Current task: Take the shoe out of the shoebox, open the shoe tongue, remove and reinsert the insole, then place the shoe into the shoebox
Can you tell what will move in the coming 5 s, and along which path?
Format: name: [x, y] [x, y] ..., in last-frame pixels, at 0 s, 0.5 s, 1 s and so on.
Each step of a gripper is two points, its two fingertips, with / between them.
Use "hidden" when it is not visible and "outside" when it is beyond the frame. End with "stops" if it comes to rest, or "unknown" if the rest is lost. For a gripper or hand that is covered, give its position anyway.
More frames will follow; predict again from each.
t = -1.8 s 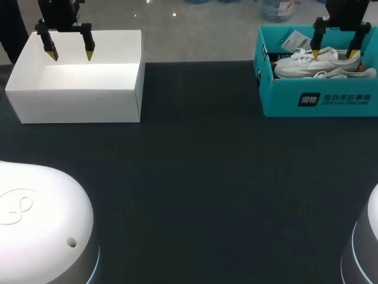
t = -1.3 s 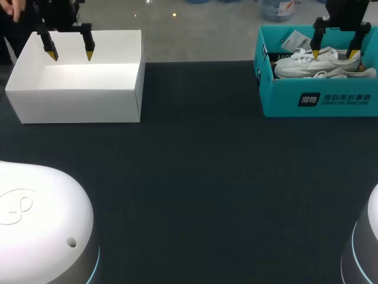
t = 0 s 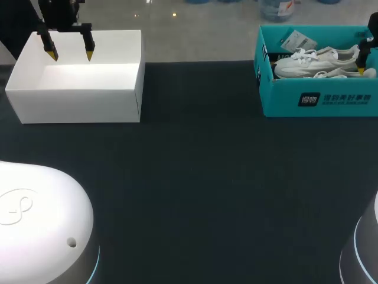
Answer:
white sneaker: [330, 85] [330, 85] [330, 85] [330, 85] [330, 84] [331, 71] [335, 52] [328, 30] [321, 26] [314, 28] [276, 58]
robot's right gripper: [362, 74]/outside [357, 74]/outside [356, 83]/outside [362, 87]/[375, 87] [369, 86]/[373, 86] [374, 69]/outside outside [377, 13]/outside [377, 10]/outside [365, 19]/[368, 19] [333, 50]/[336, 51]

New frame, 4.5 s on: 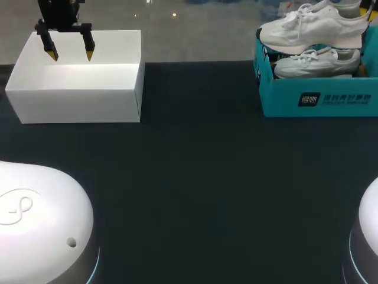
white sneaker: [314, 28] [276, 58] [238, 89] [213, 118] [201, 148] [196, 174] [196, 184] stops
black and blue insole: hidden hidden [223, 106] [214, 122] [203, 152] [198, 178] [197, 187] stops
robot's right gripper: [365, 19]/[368, 19] [333, 50]/[336, 51] [296, 80]/[299, 81] [265, 112]/[268, 113] [260, 137]/[263, 138] [246, 168]/[248, 169] [241, 174]/[250, 178] [232, 143]/[261, 157] [239, 141]/[270, 151] [245, 137]/[275, 135] [249, 144]/[271, 128]

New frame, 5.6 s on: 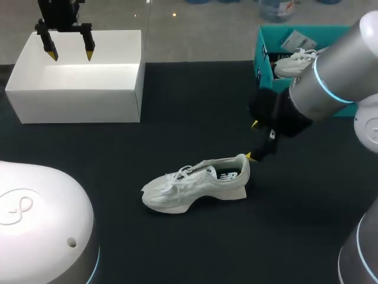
robot's right gripper: [249, 157]/[255, 130] [270, 165]/[260, 135] [280, 166]/[263, 138] [268, 163]/[261, 136] [261, 185]/[258, 159] [253, 190]/[250, 164] [241, 187]/[236, 163] [233, 191]/[228, 167] [233, 195]/[232, 173] stops

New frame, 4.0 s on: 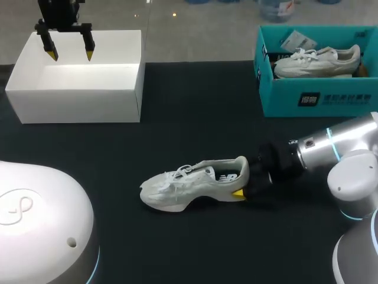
robot's left gripper: [58, 60]/[88, 60] [58, 60]/[88, 60] [58, 60]/[88, 60] [58, 60]/[88, 60] [60, 64]/[90, 63] [78, 92]/[109, 88] [109, 127]/[141, 124] [142, 145]/[175, 144] [165, 156]/[197, 156] [181, 167]/[213, 169] [189, 169]/[220, 170]

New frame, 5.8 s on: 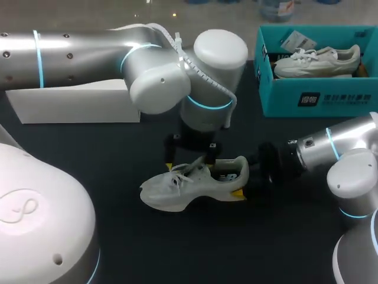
robot's left gripper: [172, 167]/[203, 168] [177, 172]/[196, 173] [181, 171]/[182, 171] [159, 166]/[161, 166] [149, 178]/[151, 178] [150, 162]/[172, 170] [162, 134]/[179, 151] [178, 128]/[180, 146] [201, 148]/[201, 150] [205, 154]/[205, 154] [211, 163]/[211, 163]

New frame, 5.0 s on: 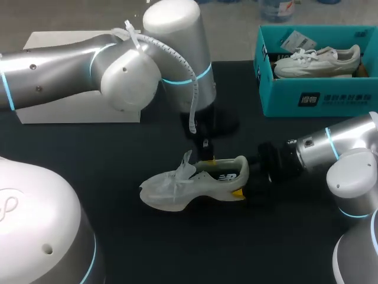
black and blue insole: [196, 188] [196, 188] [196, 188] [196, 187] [196, 186] [197, 185] [198, 183] [201, 180] [204, 177] stops
robot's left gripper: [211, 163]/[211, 163] [217, 176]/[217, 177] [215, 187]/[215, 187] [212, 188]/[211, 194] [213, 183]/[213, 192] [213, 183]/[213, 184] [207, 170]/[208, 171] [209, 169]/[209, 170] [218, 168]/[218, 172] [213, 169]/[215, 178] [220, 172]/[220, 172]

